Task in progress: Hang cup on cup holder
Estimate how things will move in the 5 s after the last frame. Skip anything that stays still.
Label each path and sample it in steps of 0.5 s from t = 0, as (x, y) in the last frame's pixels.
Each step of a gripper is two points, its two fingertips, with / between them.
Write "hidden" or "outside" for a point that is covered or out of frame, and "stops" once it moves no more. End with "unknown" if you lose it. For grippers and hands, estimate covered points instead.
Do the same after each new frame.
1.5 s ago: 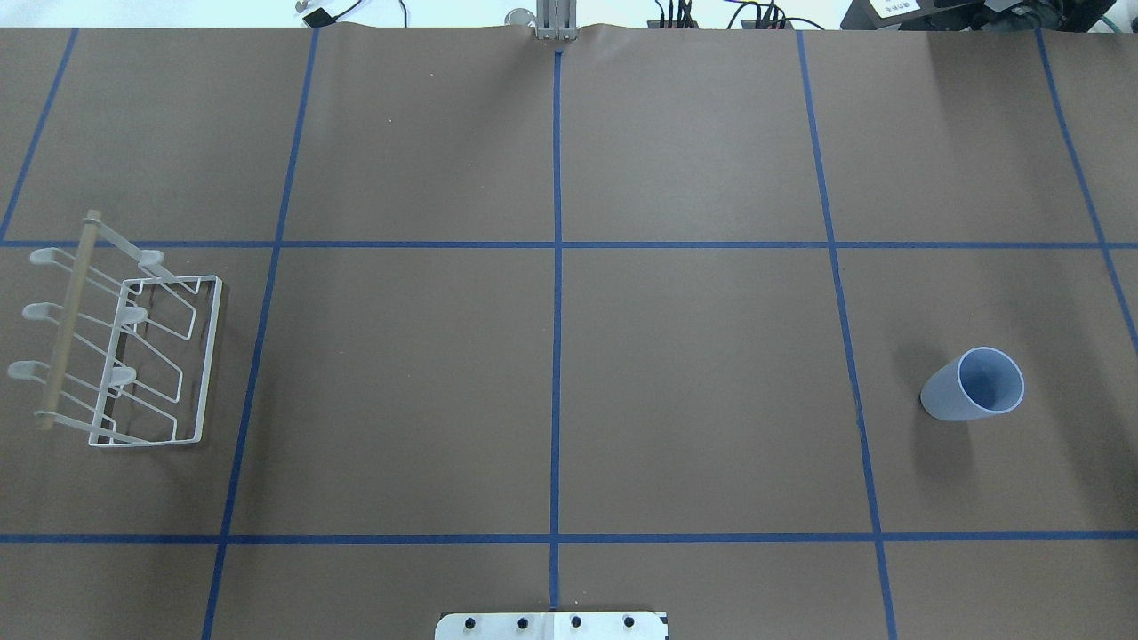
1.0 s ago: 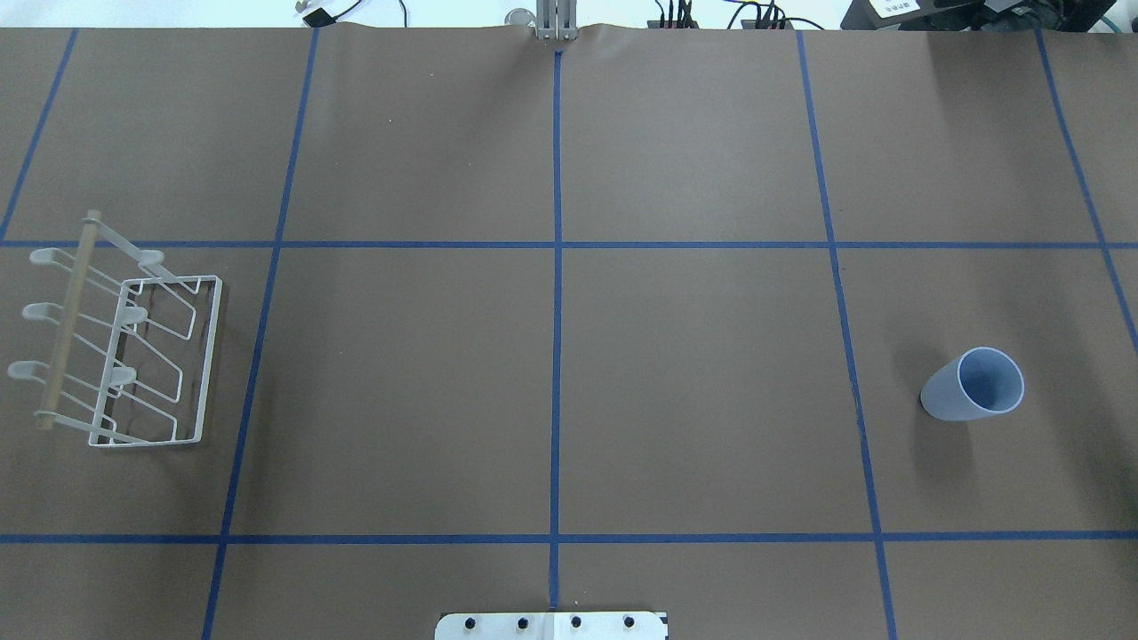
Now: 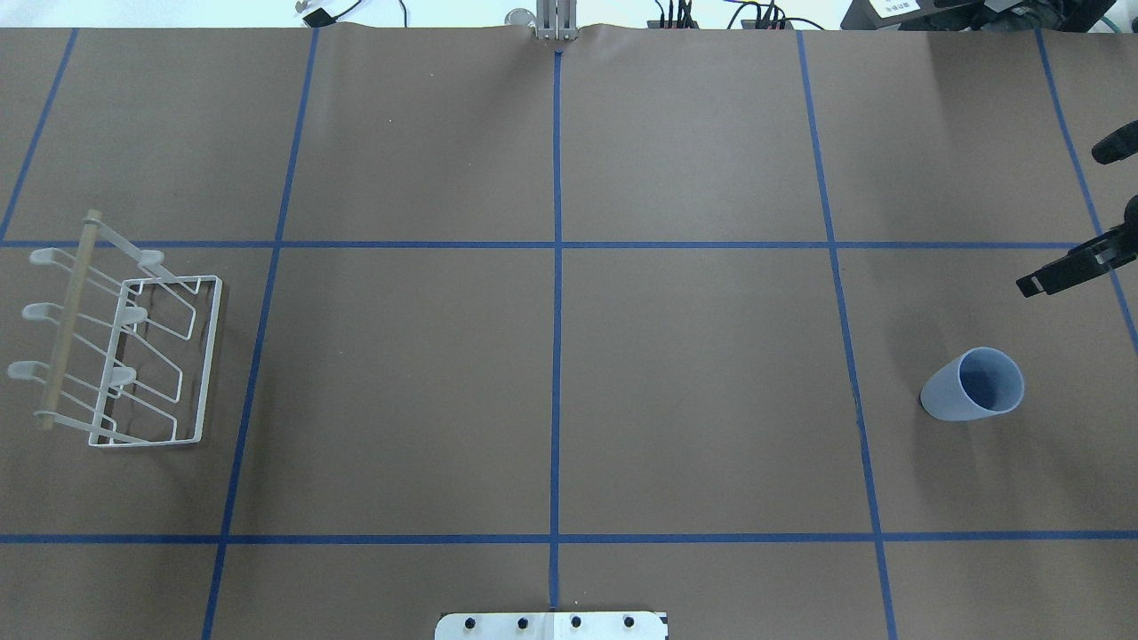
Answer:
light blue cup: (973, 384) (973, 384) (973, 384) (973, 384) (970, 361) (913, 282) (831, 224) (743, 176) (633, 206) (574, 278) (528, 319)
robot's left gripper: outside outside outside outside outside outside outside outside (68, 133)/(101, 131) (228, 184)/(246, 141) (304, 250)/(314, 186)
robot's right gripper: (1022, 288)/(1073, 260) (997, 345)/(1048, 315) (993, 383)/(1037, 352) (1002, 374)/(1006, 371) (1000, 350)/(1003, 348) (949, 269)/(951, 268) (842, 188)/(845, 187) (748, 172)/(750, 172) (683, 210)/(684, 210) (618, 285)/(619, 284) (572, 324)/(572, 323)

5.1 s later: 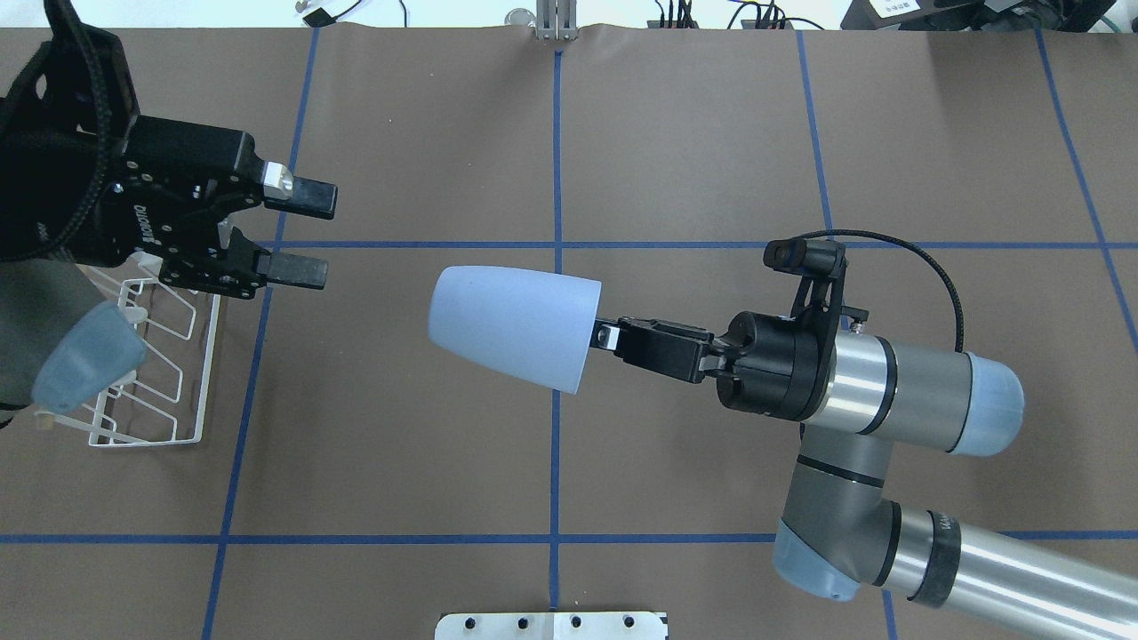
light blue cup: (517, 327) (496, 328) (475, 328) (454, 329) (444, 343) (439, 349) (434, 353) (416, 331) (376, 264) (285, 199) (190, 146)
robot's left gripper: (324, 267)/(332, 203) (361, 305)/(366, 238) (369, 326)/(376, 258) (375, 342)/(382, 275) (381, 345)/(388, 282) (388, 342)/(395, 289) (387, 343)/(389, 299) (382, 339)/(381, 297) (341, 272)/(336, 224) (234, 188)/(241, 141) (141, 130)/(154, 89)
robot's right gripper: (561, 326)/(561, 325) (523, 332)/(523, 332) (515, 337)/(515, 336) (506, 335)/(506, 334) (497, 346)/(497, 345) (491, 355)/(491, 354) (487, 356)/(488, 354) (527, 359)/(527, 347) (665, 333)/(666, 325) (746, 261)/(771, 266) (878, 196)/(923, 208)

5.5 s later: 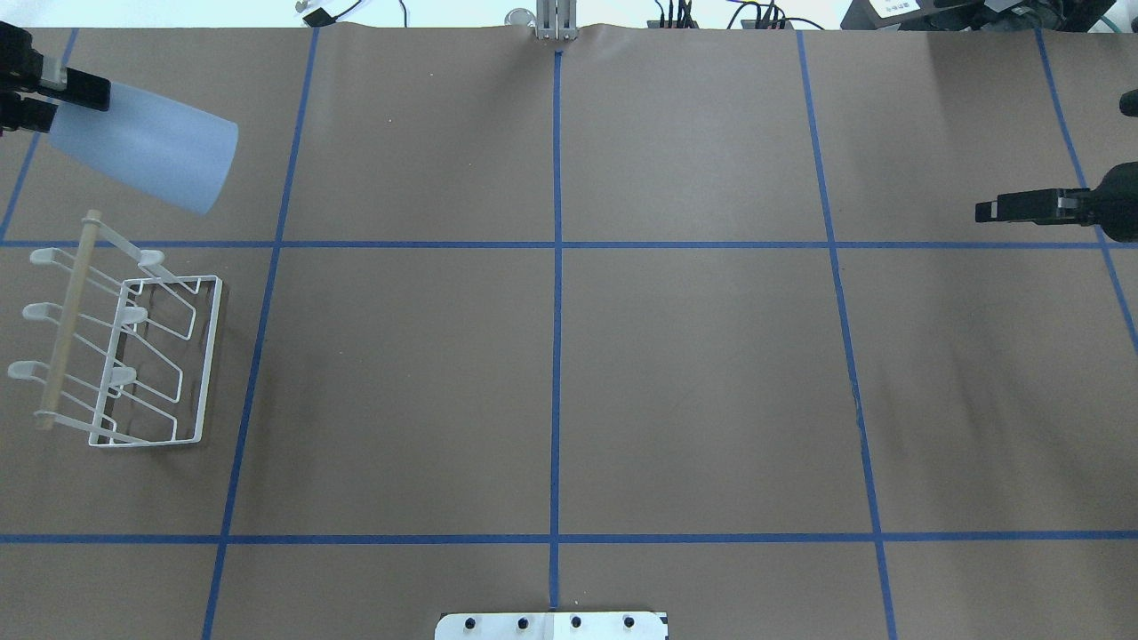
light blue cup: (146, 144) (124, 136) (83, 126) (44, 196) (70, 245) (98, 237) (126, 218) (143, 234) (156, 252) (167, 260) (178, 261)
robot's left gripper: (89, 125)/(107, 99) (66, 94)/(94, 85) (31, 86)/(75, 96) outside/(36, 163) (11, 205)/(69, 220) (42, 186)/(101, 198) (76, 178)/(134, 190) (100, 202)/(157, 214) (114, 222)/(170, 234) (134, 227)/(186, 239) (143, 228)/(196, 241)
robot's right gripper: (993, 219)/(1050, 219) (1035, 237)/(1095, 231) (1070, 254)/(1128, 253) outside outside stops

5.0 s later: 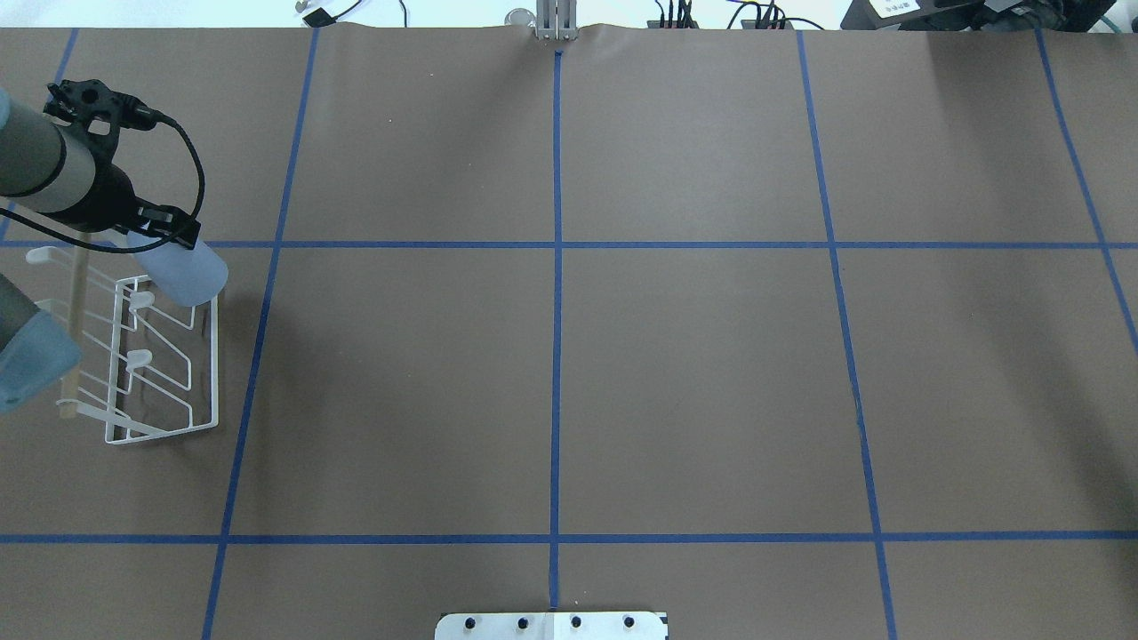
robot's left gripper: (143, 228)/(195, 241) (132, 218)/(203, 236) (31, 175)/(109, 203) outside outside outside outside outside outside stops

